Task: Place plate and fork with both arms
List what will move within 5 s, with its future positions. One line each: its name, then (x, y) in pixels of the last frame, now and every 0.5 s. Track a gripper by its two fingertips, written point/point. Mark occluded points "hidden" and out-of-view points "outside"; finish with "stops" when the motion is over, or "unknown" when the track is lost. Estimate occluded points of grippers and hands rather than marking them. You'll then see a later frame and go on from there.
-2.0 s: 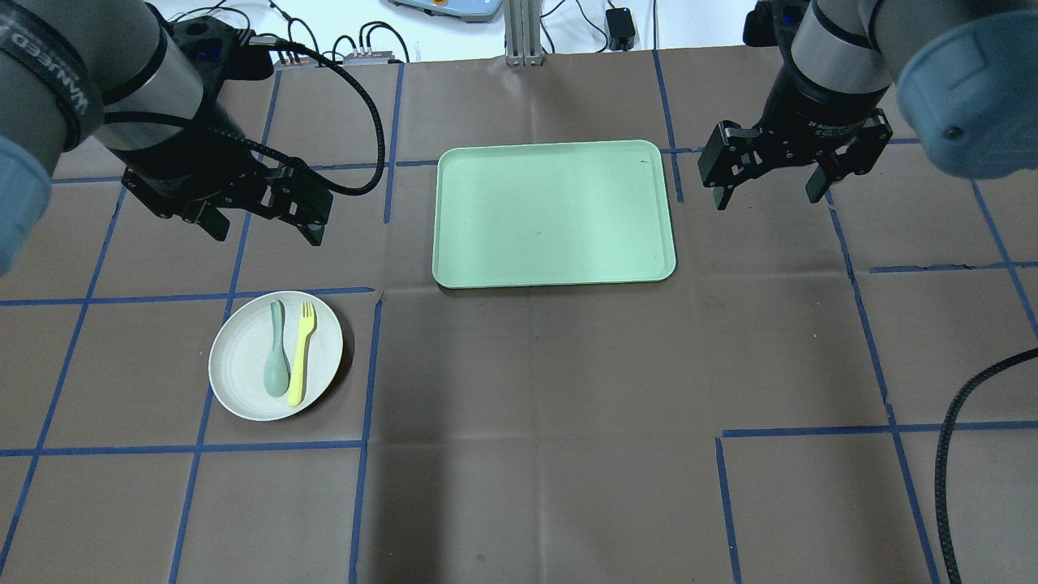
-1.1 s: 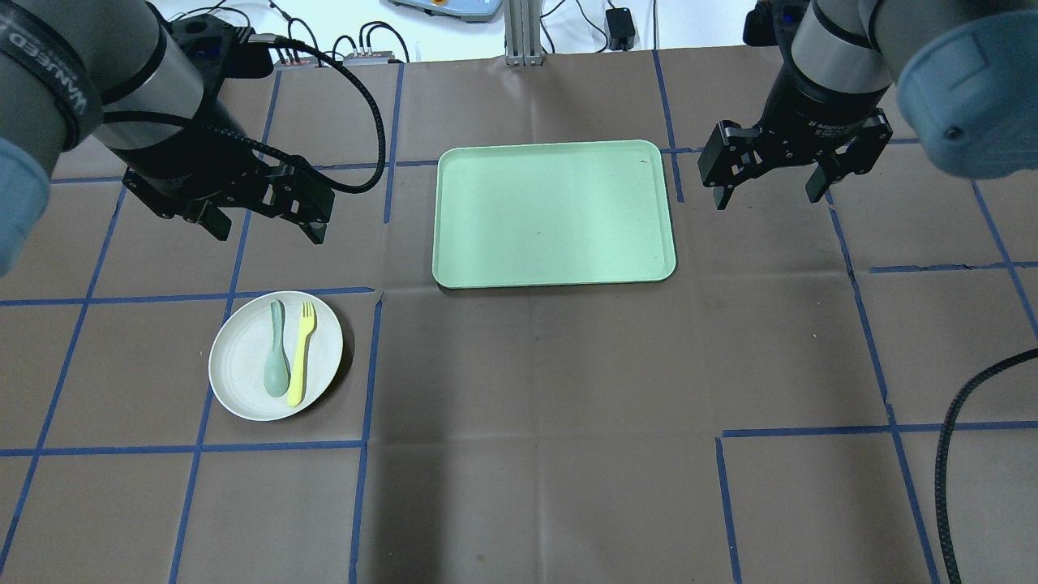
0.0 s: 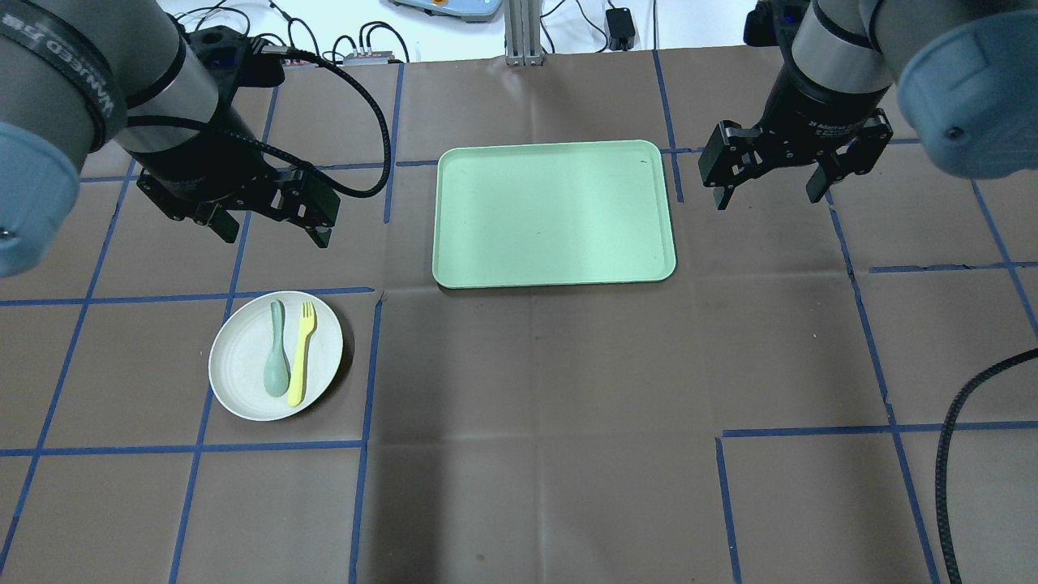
robot's left gripper: (239, 236)/(323, 240) (228, 245)/(307, 250) (172, 278)/(243, 279) (153, 325)/(213, 321) (181, 338)/(226, 328) (194, 343)/(230, 332) (196, 349)/(229, 338) (200, 358)/(218, 353) (198, 363)/(217, 357) (205, 364)/(221, 359) (212, 363)/(220, 360)

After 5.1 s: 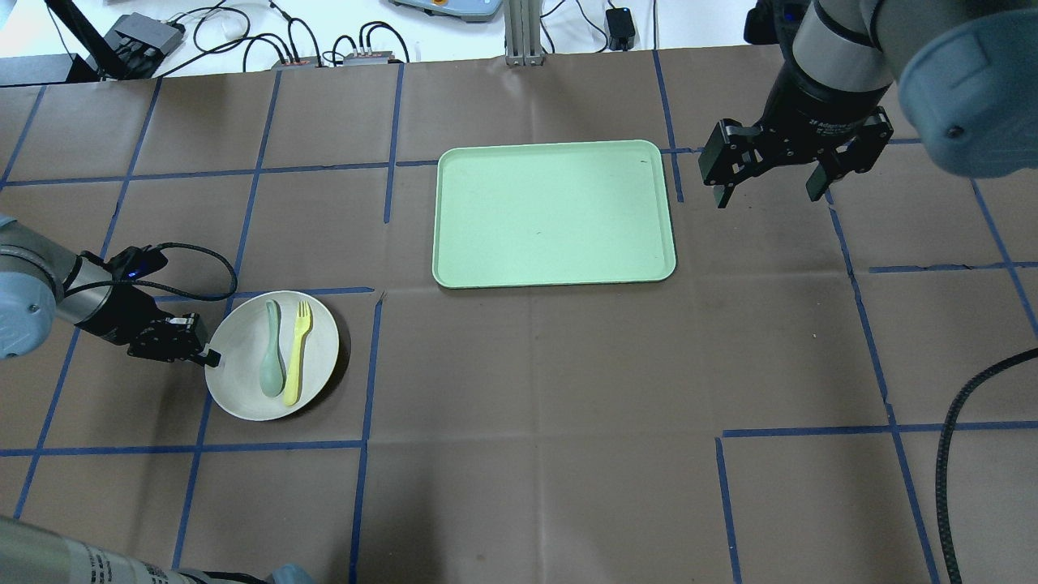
white round plate: (271, 355) (270, 347) (279, 334) (356, 282) (451, 235) (510, 230) (528, 218) (537, 211) (545, 206) stops
yellow fork: (297, 352) (295, 344) (303, 329) (378, 277) (469, 230) (523, 228) (541, 218) (550, 211) (558, 206) stops
pale green spoon: (271, 350) (272, 342) (282, 328) (356, 278) (448, 234) (504, 227) (523, 215) (532, 208) stops
robot's left gripper: (212, 362)/(218, 360) (211, 358)/(213, 357) (220, 339)/(222, 339) (291, 290)/(294, 290) (387, 251)/(390, 250) (449, 235)/(451, 235) (466, 221)/(469, 221) (481, 209)/(483, 209) (478, 207)/(487, 204) (419, 200)/(461, 193) (320, 247)/(392, 240)

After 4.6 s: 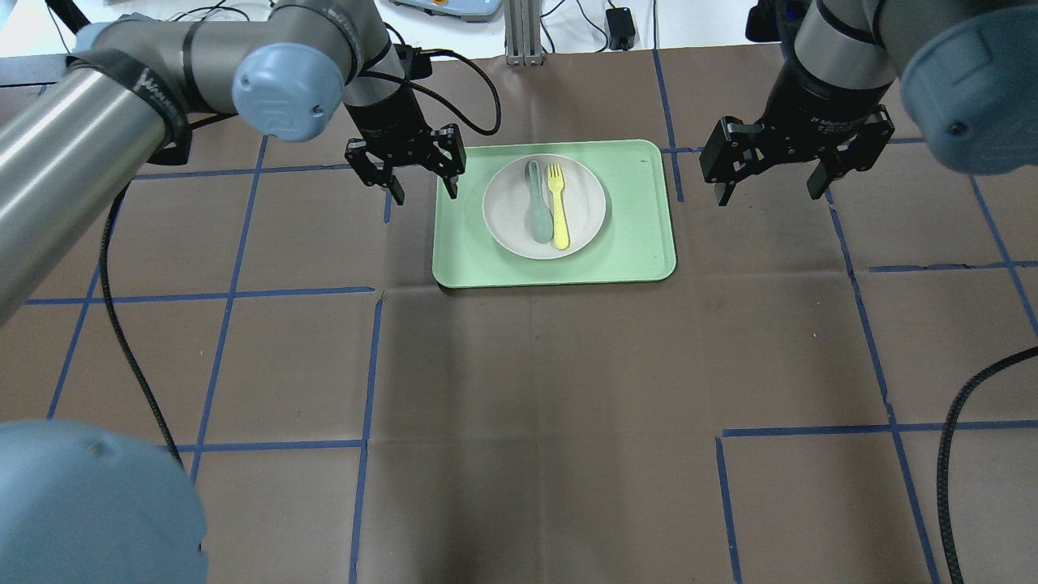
robot's left gripper: (406, 201)/(452, 195) (305, 257)/(379, 251) (249, 275)/(329, 271) (224, 250)/(310, 249) stops
robot's right gripper: (723, 198)/(808, 193) (724, 198)/(808, 192) (723, 192)/(808, 187) (692, 159)/(771, 155) (577, 117)/(646, 112) (536, 131)/(598, 125) (540, 162)/(597, 156) (547, 181)/(594, 177) (553, 187)/(584, 184) (554, 195)/(579, 193) (553, 203)/(579, 200)

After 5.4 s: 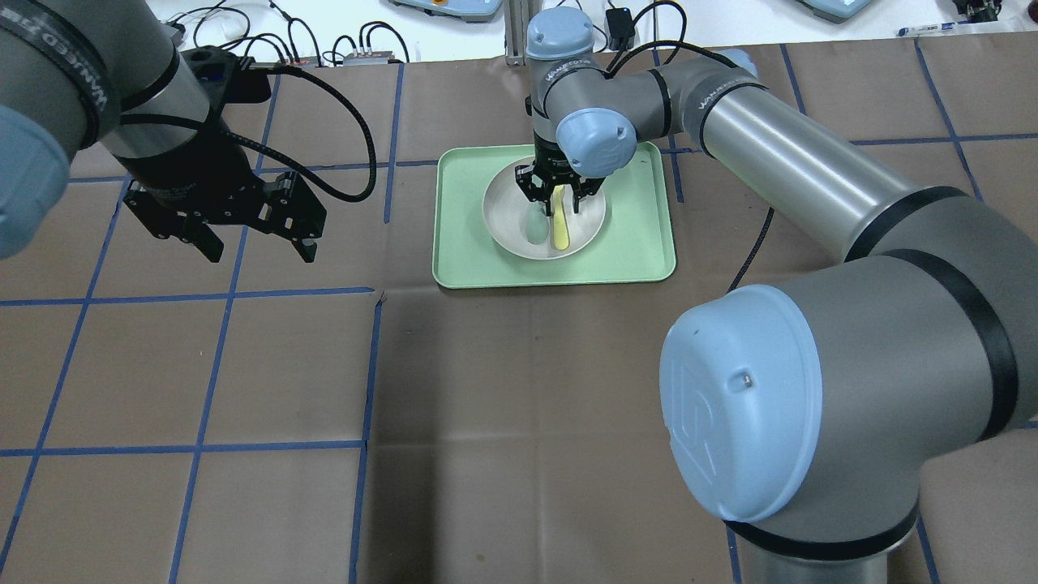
yellow fork: (558, 206) (560, 206) (561, 206) (560, 203) (558, 190) (596, 180) (628, 189) (641, 206) (636, 211) stops
robot's right gripper: (553, 209)/(578, 207) (553, 211)/(577, 209) (559, 213)/(573, 212) (558, 209)/(568, 208) (555, 197)/(565, 197) (585, 185)/(596, 185) (634, 194)/(645, 194) (637, 213)/(647, 213) (633, 213)/(649, 212) (622, 185)/(677, 184) (651, 152)/(718, 147)

